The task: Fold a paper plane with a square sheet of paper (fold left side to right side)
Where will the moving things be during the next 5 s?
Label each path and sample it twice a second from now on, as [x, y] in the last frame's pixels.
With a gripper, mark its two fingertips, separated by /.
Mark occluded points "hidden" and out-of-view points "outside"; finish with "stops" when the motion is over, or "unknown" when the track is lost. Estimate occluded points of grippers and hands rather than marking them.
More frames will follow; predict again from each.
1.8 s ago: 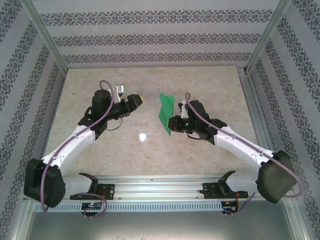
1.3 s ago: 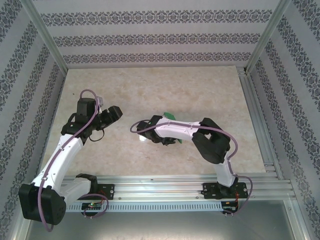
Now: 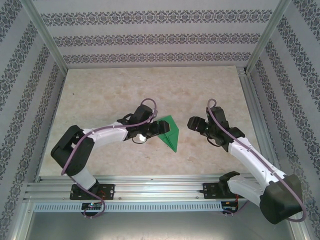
green paper: [169, 131] [171, 131] [170, 130] [169, 130] [167, 130] [166, 129] [166, 129] [165, 129] [163, 129] [161, 127] [159, 125]
robot's left gripper: [158, 133]/[169, 130] [165, 131]/[168, 130] [167, 129]/[167, 129] [167, 127]/[167, 127] [164, 126]/[165, 126] [137, 116]/[147, 119] [148, 133]/[158, 140] [160, 130]/[170, 139] [165, 133]/[169, 136] [166, 133]/[166, 133] [161, 127]/[161, 127]
robot's right gripper: [190, 123]/[201, 128] [190, 126]/[200, 131] [181, 127]/[189, 131] [177, 120]/[181, 122] [178, 121]/[178, 121] [170, 123]/[170, 123] [171, 123]/[171, 123] [171, 123]/[171, 123] [171, 124]/[171, 124] [170, 120]/[174, 124] [177, 121]/[179, 122]

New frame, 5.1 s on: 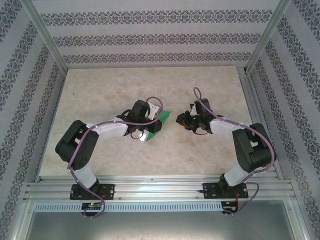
green paper: [158, 124] [161, 125] [163, 125] [164, 125] [162, 126] [157, 125] [163, 124] [175, 128] [175, 126] [165, 125] [171, 130]
robot's left gripper: [162, 126]/[162, 126] [167, 126]/[167, 126] [168, 128]/[168, 128] [168, 127]/[168, 127] [167, 127]/[168, 127] [159, 128]/[159, 128] [164, 122]/[164, 122] [169, 128]/[169, 128] [170, 124]/[170, 124] [162, 126]/[162, 126] [168, 131]/[168, 131]
robot's right gripper: [176, 121]/[178, 123] [180, 122]/[184, 125] [179, 122]/[180, 123] [173, 120]/[174, 121] [170, 119]/[170, 120] [170, 118]/[171, 118] [176, 115]/[178, 117] [180, 118]/[184, 122] [186, 114]/[192, 120] [180, 112]/[186, 120] [172, 113]/[177, 120]

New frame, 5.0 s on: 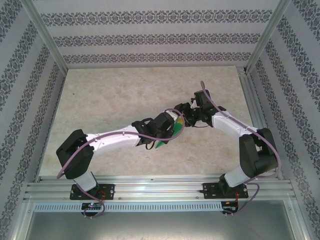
green paper: [171, 130] [170, 131] [170, 131] [166, 128] [161, 126] [165, 130] [164, 133] [162, 132] stops
robot's left gripper: [168, 131]/[168, 131] [169, 131]/[171, 132] [167, 130]/[174, 136] [171, 133]/[171, 133] [156, 124]/[157, 124] [162, 134]/[162, 134] [164, 139]/[164, 139] [165, 136]/[165, 136] [162, 136]/[162, 136] stops
robot's right gripper: [172, 113]/[177, 120] [175, 123]/[175, 123] [176, 123]/[176, 123] [177, 120]/[180, 123] [192, 121]/[197, 126] [190, 128]/[193, 132] [183, 127]/[185, 129] [176, 127]/[177, 128] [170, 124]/[170, 124] stops

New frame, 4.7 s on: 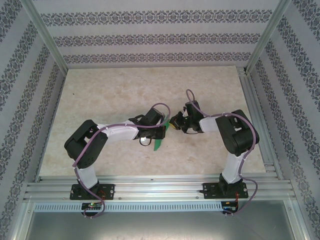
robot's left gripper: [163, 135]/[163, 135] [162, 133]/[162, 133] [162, 133]/[163, 133] [161, 131]/[164, 131] [160, 130]/[165, 131] [161, 128]/[164, 128] [161, 128]/[162, 128] [161, 130]/[161, 130] stops

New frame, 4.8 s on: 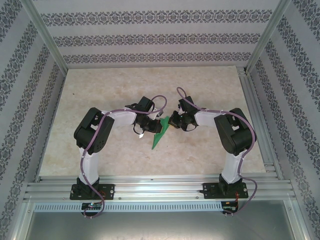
robot's left gripper: [160, 131]/[161, 132] [160, 132]/[161, 132] [160, 131]/[160, 132] [160, 132]/[160, 132] [159, 131]/[160, 131] [154, 127]/[157, 127] [160, 136]/[162, 137] [160, 138]/[162, 138] [160, 141]/[161, 141] stops
robot's right gripper: [169, 124]/[169, 124] [171, 121]/[173, 122] [165, 123]/[165, 123] [165, 127]/[165, 127] [165, 127]/[165, 127] [164, 127]/[164, 127] [164, 126]/[164, 126] [165, 126]/[165, 126] [165, 126]/[165, 126] [164, 129]/[164, 129] [162, 133]/[162, 133]

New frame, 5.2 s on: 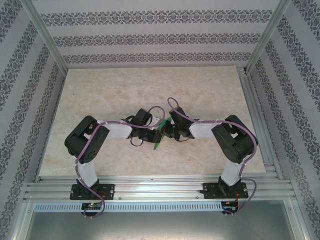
robot's left gripper: [160, 141]/[161, 141] [160, 141]/[161, 141] [160, 138]/[161, 139] [160, 138]/[160, 139] [159, 140]/[160, 140] [159, 140]/[160, 141] [157, 138]/[159, 139] [162, 139]/[163, 140] [161, 139]/[162, 139] [160, 141]/[160, 141] [155, 146]/[155, 146]
robot's right gripper: [162, 132]/[162, 132] [165, 128]/[165, 128] [167, 124]/[167, 124] [173, 116]/[173, 116] [172, 110]/[172, 110] [165, 126]/[165, 126] stops

